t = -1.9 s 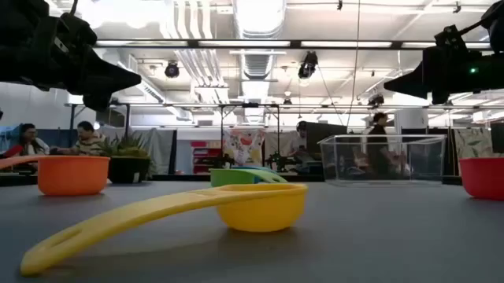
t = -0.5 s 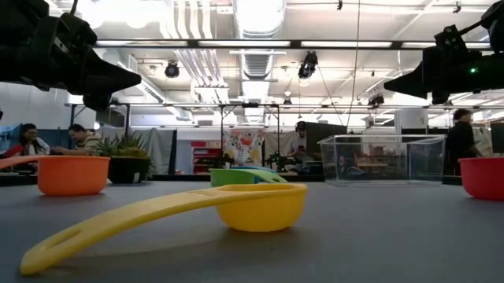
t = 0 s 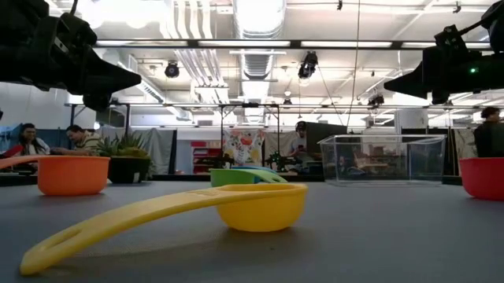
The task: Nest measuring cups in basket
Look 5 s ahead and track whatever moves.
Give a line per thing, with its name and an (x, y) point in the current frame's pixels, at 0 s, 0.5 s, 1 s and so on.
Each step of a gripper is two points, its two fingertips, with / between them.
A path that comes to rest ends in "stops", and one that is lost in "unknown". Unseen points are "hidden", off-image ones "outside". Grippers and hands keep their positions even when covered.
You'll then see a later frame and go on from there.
orange measuring cup: (65, 173) (65, 173) (65, 173) (65, 173) (65, 173) (65, 173) (65, 173) (66, 172) (77, 171) (83, 172) (87, 173)
robot's left gripper: (140, 81)/(140, 81) (140, 81)/(140, 81) (140, 81)/(140, 81) (141, 74)/(141, 74) (137, 52)/(137, 52) (69, 96)/(72, 94) (42, 119)/(57, 118) (25, 164)/(48, 159) (41, 166)/(63, 160) (53, 163)/(74, 156) (63, 149)/(84, 141)

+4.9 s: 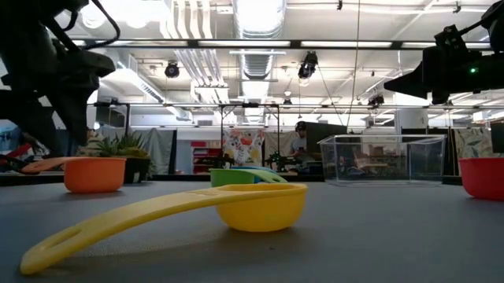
robot's left gripper: (61, 151)/(82, 143) (56, 157)/(78, 152) (57, 169)/(69, 168) (83, 113)/(83, 113) outside outside outside outside outside outside outside

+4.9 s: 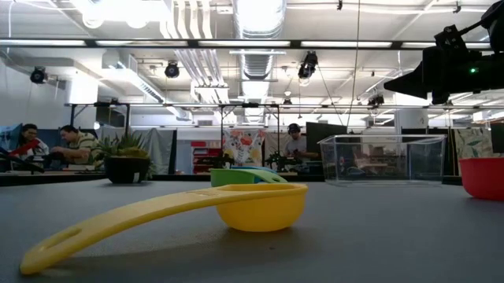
orange measuring cup: hidden hidden hidden (44, 77) (123, 116) (144, 151) (144, 167) stops
purple measuring cup: hidden hidden hidden (47, 95) (125, 124) (145, 157) (144, 171) stops
robot's left gripper: outside outside outside (30, 103)/(31, 103) (122, 143)/(123, 142) (134, 172)/(135, 172) (133, 169)/(141, 168) (150, 101)/(159, 98) (204, 30)/(210, 18) (221, 28)/(227, 16) outside
robot's right gripper: (384, 96)/(384, 96) (384, 96)/(384, 96) (384, 96)/(384, 96) (384, 96)/(384, 96) (384, 96)/(384, 96) (384, 96)/(384, 96) (384, 96)/(384, 96) (384, 96)/(384, 96) (384, 96)/(384, 96) (384, 96)/(384, 96) (382, 54)/(382, 54)

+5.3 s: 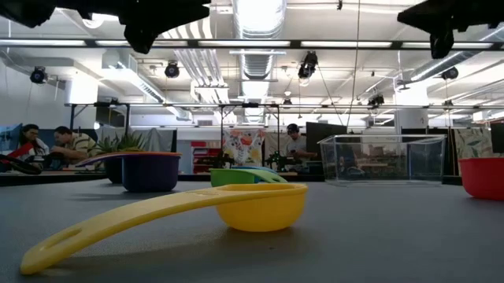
red measuring cup: (488, 178) (488, 178) (488, 178) (488, 178) (488, 178) (488, 178) (487, 175) (485, 168) (444, 104) (300, 52) (220, 51)
robot's left gripper: (208, 11)/(209, 0) (204, 17)/(205, 8) (203, 21)/(204, 13) (202, 22)/(203, 13) (202, 25)/(203, 17) (201, 26)/(202, 17) (202, 26)/(202, 17) (202, 22)/(202, 11) (194, 25)/(194, 14) (197, 28)/(198, 17) (196, 40)/(198, 27)
robot's right gripper: (386, 32)/(386, 33) (409, 70)/(409, 71) (452, 100)/(452, 100) (462, 110)/(462, 110) outside/(501, 142) (496, 149)/(489, 148) (502, 169)/(496, 167) outside (434, 101)/(434, 101) (289, 40)/(289, 40) (232, 70)/(232, 70)

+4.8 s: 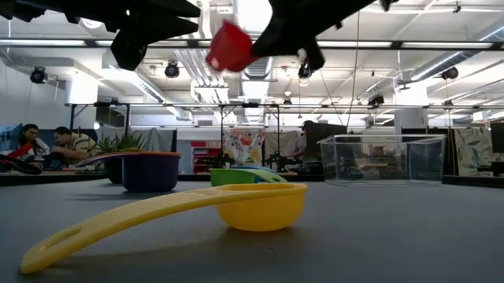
red measuring cup: (231, 48) (205, 57) (203, 45) (204, 52) (190, 66) (160, 106) (145, 137) (145, 148) (144, 160) stops
robot's left gripper: (197, 27)/(198, 16) (183, 73)/(190, 59) (185, 72)/(191, 62) (188, 67)/(188, 67) (172, 54)/(172, 54) (123, 103)/(123, 103) (113, 108)/(113, 107) (98, 111)/(101, 90) (104, 63)/(110, 50) (139, 73)/(144, 68) (136, 86)/(140, 84)
robot's right gripper: (249, 57)/(249, 57) (226, 57)/(226, 57) (225, 48)/(225, 48) (226, 48)/(226, 48) (274, 39)/(279, 43) (313, 42)/(315, 49) (318, 53)/(320, 60) (318, 55)/(320, 62) (318, 55)/(320, 63) (319, 58)/(321, 65) (332, 81)/(333, 85)

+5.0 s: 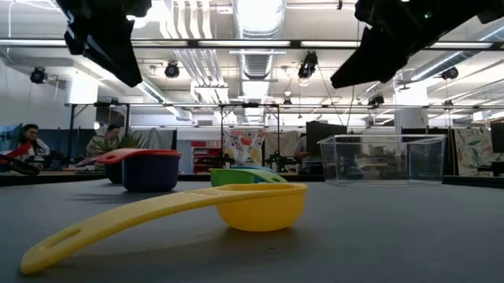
clear plastic basket: (383, 160) (383, 160) (383, 160) (383, 160) (383, 160) (383, 160) (383, 160) (380, 146) (390, 157) stops
robot's left gripper: (136, 86)/(140, 84) (191, 71)/(193, 69) (202, 57)/(202, 57) (195, 58)/(195, 58) (207, 62)/(207, 62) (209, 85)/(209, 85) (205, 89)/(205, 89) (194, 96)/(194, 96) (191, 81)/(191, 81) stops
robot's right gripper: (332, 81)/(333, 85) (332, 99)/(336, 99) (330, 103)/(336, 104) (321, 94)/(327, 98) (312, 153)/(318, 153) (283, 134)/(290, 133) (266, 142)/(281, 140) (249, 163)/(268, 157) (256, 148)/(275, 144) (247, 151)/(268, 147) (251, 163)/(272, 161)

